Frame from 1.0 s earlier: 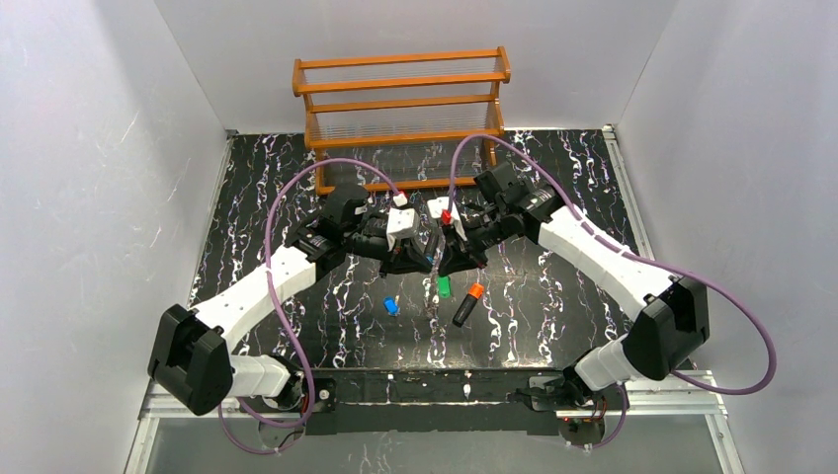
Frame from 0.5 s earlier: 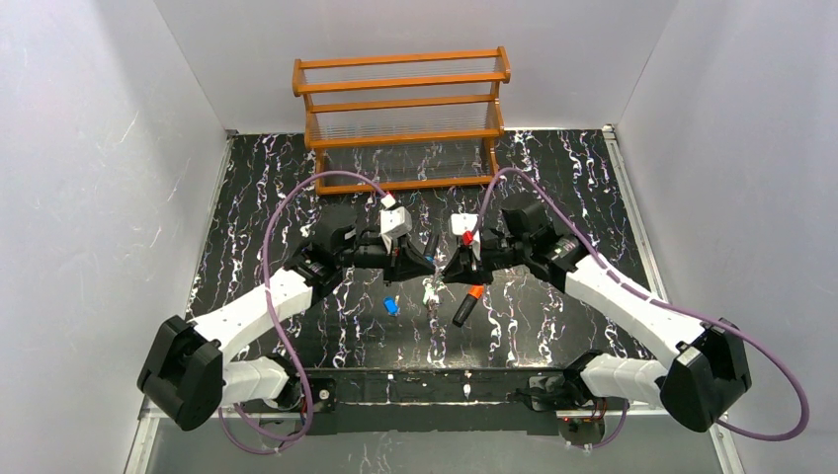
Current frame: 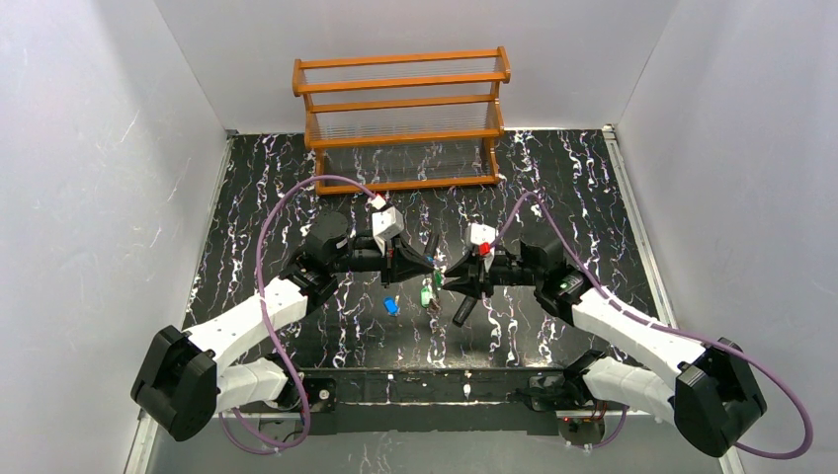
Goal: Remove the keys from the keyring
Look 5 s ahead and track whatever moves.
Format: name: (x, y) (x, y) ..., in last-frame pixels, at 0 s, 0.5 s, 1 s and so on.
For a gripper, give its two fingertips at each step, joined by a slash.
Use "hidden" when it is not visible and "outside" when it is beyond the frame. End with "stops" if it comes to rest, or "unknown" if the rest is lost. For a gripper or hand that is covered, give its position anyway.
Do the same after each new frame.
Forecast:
key with white-labelled green tag: (427, 297) (427, 299) (423, 299) (413, 303) (425, 302) (424, 304) (424, 304) (425, 304) (419, 305) (413, 301) (409, 297)
robot's left gripper: (434, 268)/(434, 268) (434, 269)/(434, 269) (434, 268)/(434, 268) (428, 259)/(432, 274) (423, 249)/(427, 271) (429, 256)/(432, 270) (436, 268)/(437, 272) (436, 269)/(436, 269) (439, 270)/(439, 270) (440, 263)/(440, 263) (438, 257)/(439, 259)
robot's right gripper: (443, 286)/(444, 274) (441, 275)/(444, 259) (436, 273)/(437, 267) (435, 267)/(435, 267) (439, 263)/(439, 263) (439, 263)/(439, 263) (439, 263)/(439, 263) (441, 263)/(441, 263) (442, 270)/(442, 270) (435, 266)/(435, 266) (436, 258)/(436, 258)

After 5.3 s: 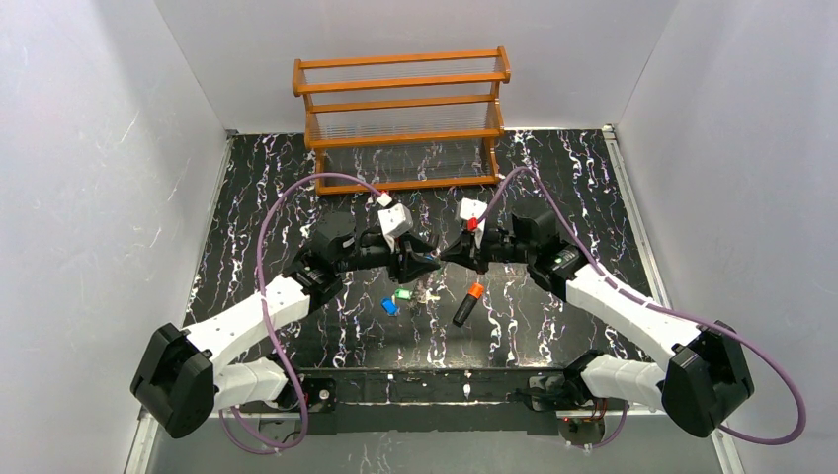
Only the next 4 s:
robot's left gripper: (436, 251)/(440, 263) (430, 246)/(434, 263) (408, 228)/(419, 248) (339, 201)/(378, 215) (314, 202)/(357, 208) (291, 215)/(335, 214) (270, 230)/(313, 224) (262, 243)/(303, 236) (266, 248)/(305, 242)
robot's right gripper: (440, 256)/(440, 256) (441, 255)/(441, 255) (460, 242)/(460, 242) (496, 247)/(497, 247) (505, 238)/(536, 240) (540, 226)/(577, 234) (556, 228)/(595, 237) (570, 234)/(610, 245) (578, 237)/(618, 249)

